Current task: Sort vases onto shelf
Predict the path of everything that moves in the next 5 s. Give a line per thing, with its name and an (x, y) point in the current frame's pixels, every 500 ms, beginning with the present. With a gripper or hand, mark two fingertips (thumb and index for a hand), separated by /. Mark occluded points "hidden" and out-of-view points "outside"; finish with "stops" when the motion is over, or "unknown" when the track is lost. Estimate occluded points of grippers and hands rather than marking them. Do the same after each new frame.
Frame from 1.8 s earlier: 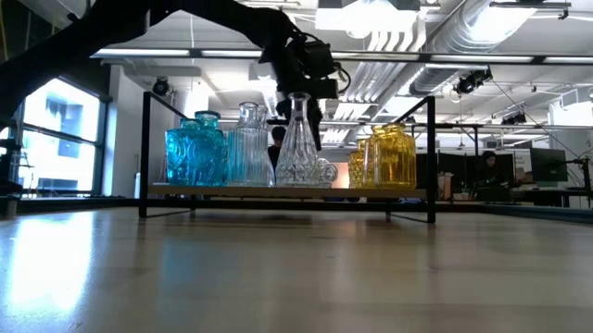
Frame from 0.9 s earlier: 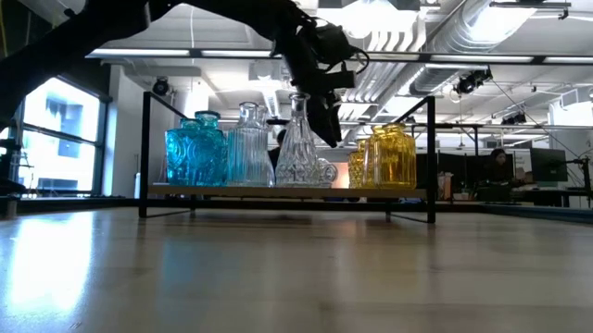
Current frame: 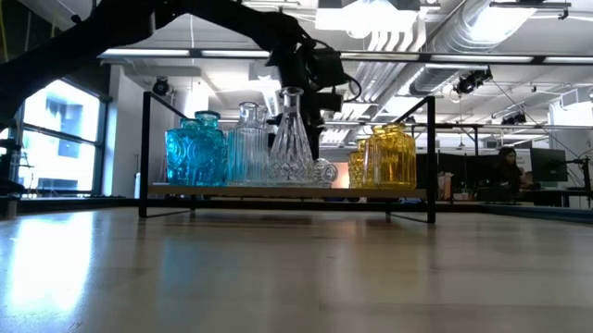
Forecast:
clear ribbed glass bottle vase: (318, 173) (313, 193) (317, 196) (318, 196) (323, 196) (324, 196) (325, 196) (326, 196) (324, 196) (319, 197) (319, 197)
human hand: outside outside outside (188, 4)/(271, 40) (91, 29)/(265, 127) (38, 62)/(227, 164) (26, 37)/(197, 164) (7, 12)/(156, 154) (56, 12)/(165, 109) (154, 3)/(208, 8) (90, 17)/(128, 31)
robot's left gripper: (315, 160)/(309, 162) (318, 163)/(313, 163) (319, 178)/(315, 180) (322, 169)/(323, 172) (326, 182)/(328, 186) (319, 191)/(319, 193) (319, 190)/(320, 191) (315, 190)/(316, 190) (311, 188)/(311, 189) (321, 169)/(321, 169) (322, 168)/(322, 168)

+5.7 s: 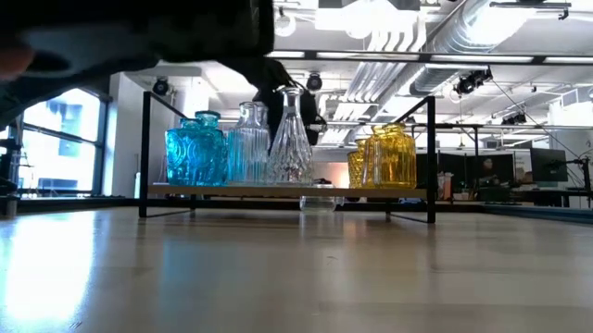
clear ribbed glass bottle vase: (319, 197) (348, 196) (365, 197) stops
human hand: (0, 37)/(17, 63) (126, 12)/(242, 107) (46, 0)/(184, 112) outside outside outside outside outside outside outside outside
robot's left gripper: (290, 186)/(290, 186) (317, 186)/(317, 186) (320, 185)/(320, 185) (340, 174)/(340, 174) (327, 148)/(327, 148) (303, 18)/(304, 18) outside outside stops
robot's right gripper: outside outside outside outside (417, 5)/(417, 5) (403, 45)/(403, 45) (378, 81)/(382, 91) (376, 134)/(385, 147) (380, 157)/(389, 171) (381, 175)/(390, 189) (376, 181)/(384, 195)

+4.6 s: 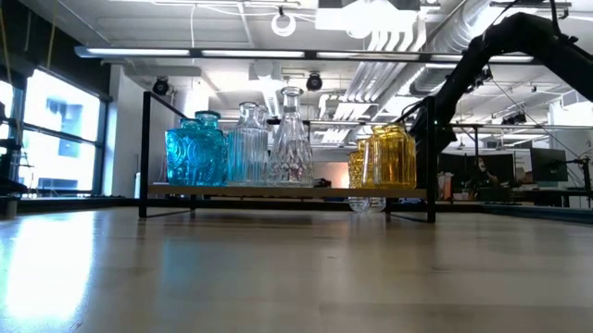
clear ribbed glass bottle vase: (367, 197) (367, 197) (367, 197) (367, 197) (364, 197) (362, 197) (320, 196) (215, 195) (134, 193) (150, 193) (166, 193)
robot's left gripper: outside outside outside outside outside outside outside outside outside (188, 11)/(192, 12) (160, 100)/(160, 100)
robot's right gripper: (379, 177)/(388, 191) (374, 180)/(382, 194) (369, 179)/(376, 193) (369, 181)/(377, 195) (367, 187)/(375, 200) (361, 187)/(370, 200) (360, 182)/(369, 195) (333, 174)/(340, 189) (349, 170)/(357, 183) (362, 97)/(366, 109) (379, 16)/(379, 18)

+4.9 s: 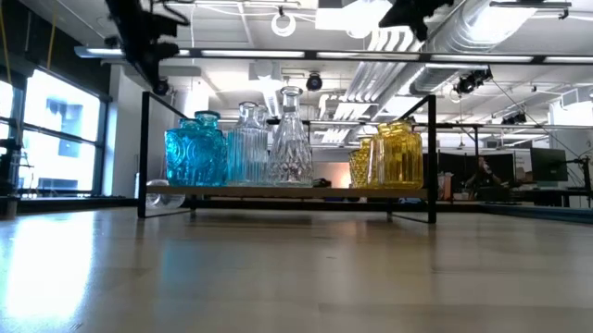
clear ribbed glass bottle vase: (164, 193) (171, 193) (166, 193) (162, 193) (157, 193) (146, 194) (136, 194) (114, 195) (90, 195) (73, 195) (87, 195)
robot's left gripper: (157, 85)/(157, 86) (172, 128)/(172, 128) (201, 134)/(201, 134) (198, 163)/(198, 163) (179, 178)/(179, 178) (172, 195)/(172, 195) (163, 182)/(163, 182) (155, 182)/(155, 182) (113, 181)/(113, 181) (97, 162)/(97, 162) (116, 181)/(116, 181)
robot's right gripper: (377, 25)/(377, 26) outside outside outside outside outside outside outside outside outside outside

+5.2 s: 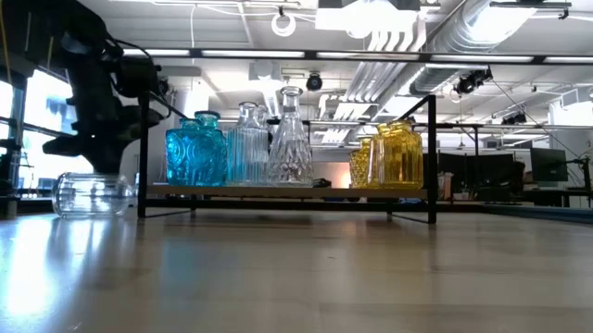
clear ribbed glass bottle vase: (93, 195) (68, 195) (42, 195) (34, 195) (36, 195) (38, 195) (55, 195) (75, 195) (95, 195) (84, 195) (57, 195)
robot's left gripper: (115, 184)/(115, 184) (96, 179)/(96, 179) (80, 151)/(80, 151) (59, 69)/(59, 68) outside outside outside (46, 116)/(46, 116) (107, 158)/(110, 157) (122, 178)/(125, 177) (103, 179)/(107, 178)
robot's right gripper: outside outside outside outside outside (81, 6)/(84, 12) (81, 33)/(94, 81) (48, 32)/(81, 79) (10, 11)/(59, 70) (41, 7)/(94, 63) (89, 70)/(130, 108)

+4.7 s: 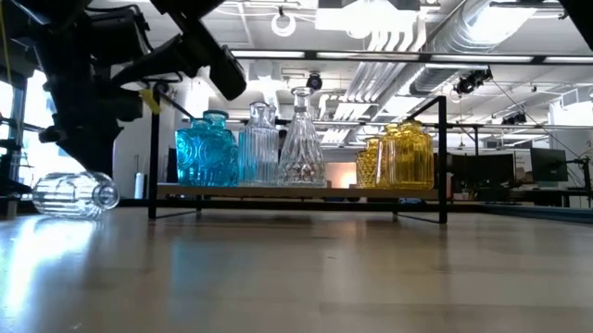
clear ribbed glass bottle vase: (75, 195) (41, 194) (9, 193) (0, 193) (1, 193) (14, 194) (20, 194) (19, 194) (19, 194) (13, 194) (12, 194)
robot's left gripper: (106, 182)/(109, 181) (86, 178)/(89, 177) (66, 168)/(69, 167) (63, 169)/(64, 168) (61, 168)/(62, 168) (56, 158)/(57, 157) (51, 171)/(51, 171) (58, 181)/(58, 181) (36, 176)/(36, 176) (8, 173)/(8, 173) (15, 178)/(15, 178)
robot's right gripper: (67, 31)/(114, 78) (95, 87)/(117, 130) (40, 76)/(58, 123) outside outside/(1, 156) outside/(7, 148) outside/(31, 186) (60, 169)/(97, 200) (62, 146)/(97, 179) (54, 138)/(89, 172) (42, 138)/(77, 174)

